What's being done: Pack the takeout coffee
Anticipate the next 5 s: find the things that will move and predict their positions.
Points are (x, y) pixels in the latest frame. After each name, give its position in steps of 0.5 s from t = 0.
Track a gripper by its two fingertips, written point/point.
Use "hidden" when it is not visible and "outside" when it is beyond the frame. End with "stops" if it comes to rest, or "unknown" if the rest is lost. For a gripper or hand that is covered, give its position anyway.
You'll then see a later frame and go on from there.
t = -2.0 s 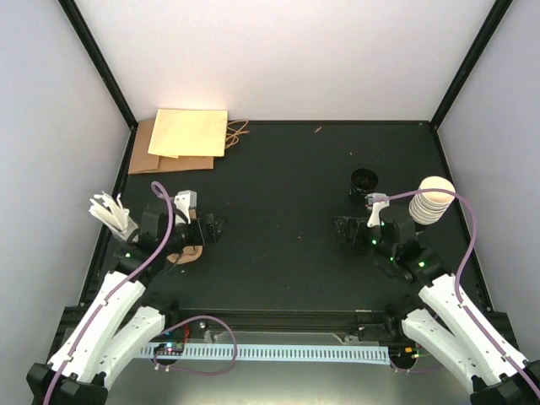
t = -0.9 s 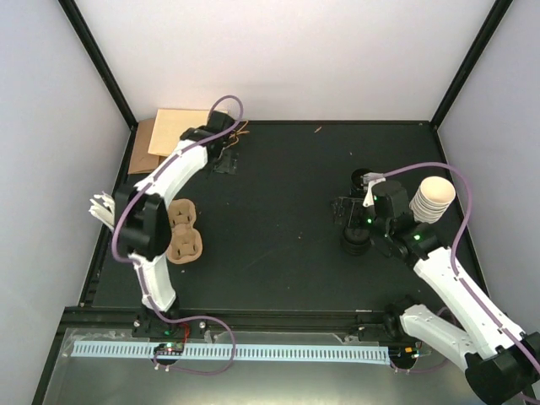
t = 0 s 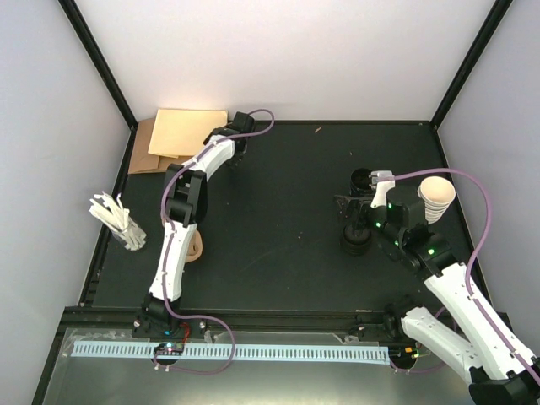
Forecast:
cream paper bag: (189, 132) (189, 132) (188, 130) (181, 113) (199, 124) (243, 170) (214, 113) (195, 108) (197, 162) stops
brown paper bag: (174, 146) (174, 146) (175, 146) (184, 140) (209, 165) (259, 208) (231, 158) (201, 147) (182, 183) stops
left gripper: (239, 165)/(226, 160) (236, 155)/(232, 153) (237, 153)/(233, 151) (220, 132)/(217, 132) (207, 146)/(206, 149) (233, 180)/(233, 182) (212, 141)/(211, 144) (215, 135)/(209, 138) (247, 167)/(232, 170) (256, 173)/(240, 174) (262, 174)/(246, 172)

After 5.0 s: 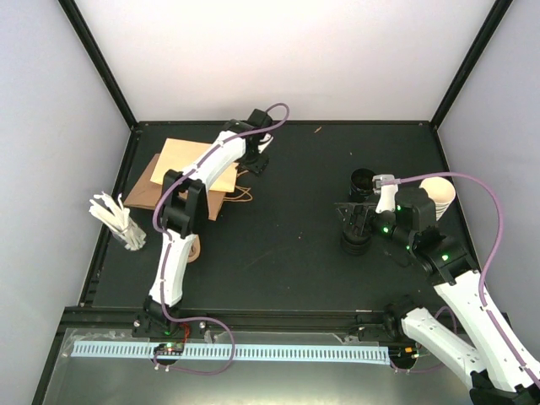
cream paper bag: (197, 165) (196, 165) (204, 162) (254, 174) (271, 226) (302, 256) (301, 262) stops
brown paper bag: (181, 185) (181, 185) (181, 185) (181, 185) (181, 185) (181, 185) (181, 185) (181, 182) (183, 165) stops
left gripper: (262, 174)/(246, 172) (255, 176)/(251, 176) (250, 163)/(246, 163) (249, 161)/(246, 164) (263, 189)/(261, 193) (271, 197)/(269, 200) (212, 219)/(209, 222) (212, 220)/(208, 223) (201, 186)/(198, 188) (192, 167)/(189, 170) (216, 195)/(214, 198)
right gripper: (335, 203)/(337, 208) (335, 203)/(336, 207) (334, 200)/(335, 204) (336, 201)/(337, 205) (333, 205)/(334, 210) (328, 211)/(329, 215) (330, 212)/(331, 217) (330, 211)/(331, 216) (332, 209)/(333, 214) stops

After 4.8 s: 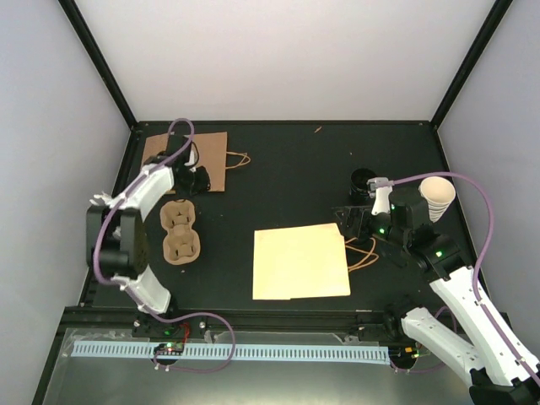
cream paper bag: (301, 262) (301, 262) (301, 262) (301, 262) (301, 262) (301, 262) (301, 262) (307, 254) (298, 246) (298, 239) (296, 240)
left gripper: (208, 186)/(206, 189) (231, 213)/(229, 216) (245, 229)/(244, 232) (257, 238)/(257, 242) (265, 243)/(265, 246) (267, 245)/(267, 247) (267, 244)/(267, 246) (280, 235)/(280, 238) (305, 230)/(305, 234) (318, 224)/(318, 227) (323, 212)/(323, 216)
right gripper: (332, 208)/(333, 212) (338, 211)/(339, 217) (342, 216)/(342, 224) (348, 222)/(349, 231) (351, 227)/(354, 238) (350, 230)/(355, 242) (351, 235)/(354, 241) (342, 213)/(343, 216) (316, 194)/(317, 197) (311, 188)/(312, 192) (310, 188)/(312, 194)

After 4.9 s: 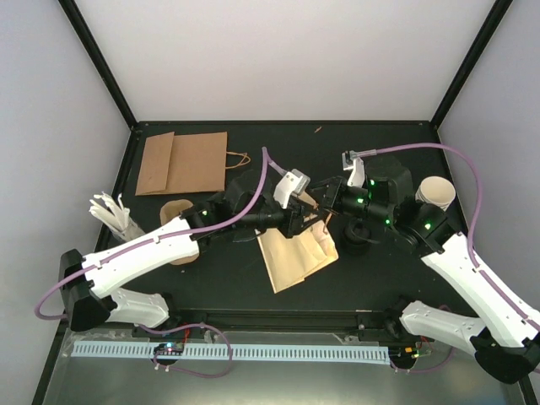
cream paper bag: (296, 240) (294, 243) (291, 246) (287, 241) (286, 238) (286, 235) (284, 235) (283, 236) (286, 236) (287, 228) (287, 220)
left gripper: (325, 213)/(324, 217) (314, 209)/(313, 213) (302, 206)/(302, 210) (299, 201)/(299, 204) (297, 200)/(297, 203) (295, 198)/(295, 201) (294, 197)/(294, 201) (295, 197)/(295, 201) (295, 197)/(295, 200) (273, 196)/(273, 199) (243, 200)/(243, 203)
right gripper: (308, 188)/(310, 193) (323, 190)/(325, 197) (337, 191)/(340, 201) (329, 218)/(332, 227) (321, 232)/(323, 241) (312, 245)/(314, 255) (307, 252)/(309, 262) (304, 252)/(306, 261) (306, 252)/(307, 257) (312, 247)/(313, 251) (322, 239)/(323, 242)

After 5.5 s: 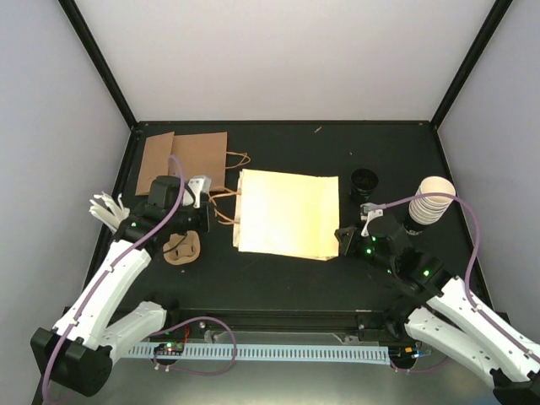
cream paper bag: (287, 214) (287, 216) (276, 225) (262, 234) (240, 232) (234, 232) (235, 232) (235, 232) (239, 231) (249, 227) (255, 223)
left gripper: (214, 208)/(214, 212) (210, 209)/(210, 212) (212, 206)/(212, 209) (221, 197)/(221, 201) (234, 192)/(234, 196) (243, 192)/(243, 195) (248, 192)/(248, 196) (249, 192)/(249, 196) (244, 190)/(244, 193) (234, 190)/(234, 193) (222, 190)/(222, 193)
right gripper: (335, 231)/(335, 235) (338, 236)/(339, 240) (333, 241)/(333, 244) (317, 238)/(318, 242) (301, 220)/(302, 224) (294, 209)/(296, 214) (269, 211)/(273, 218) (257, 204)/(260, 210) (277, 193)/(278, 198) (294, 187)/(295, 191) (304, 186)/(305, 190)

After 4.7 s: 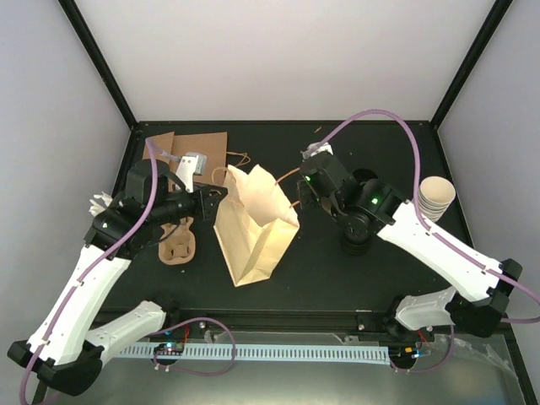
cream paper bag: (254, 224) (257, 221) (259, 218) (252, 224) (245, 224) (238, 224) (230, 225) (229, 226) (232, 225) (236, 224) (240, 224)
left gripper: (228, 190)/(228, 193) (216, 189)/(216, 193) (205, 189)/(205, 192) (229, 187)/(229, 191) (231, 187)/(231, 191) (225, 193)/(225, 196) (217, 200)/(217, 204) (218, 203)/(218, 206) (220, 202)/(220, 205) (222, 200)/(222, 203) (224, 198)/(224, 202)
right gripper: (300, 186)/(300, 190) (307, 186)/(308, 190) (315, 186)/(316, 191) (315, 194)/(319, 205) (308, 187)/(313, 202) (293, 187)/(299, 200) (276, 190)/(281, 199) (234, 207)/(239, 214) (232, 209)/(236, 215) (244, 206)/(247, 211) (254, 203)/(256, 208)

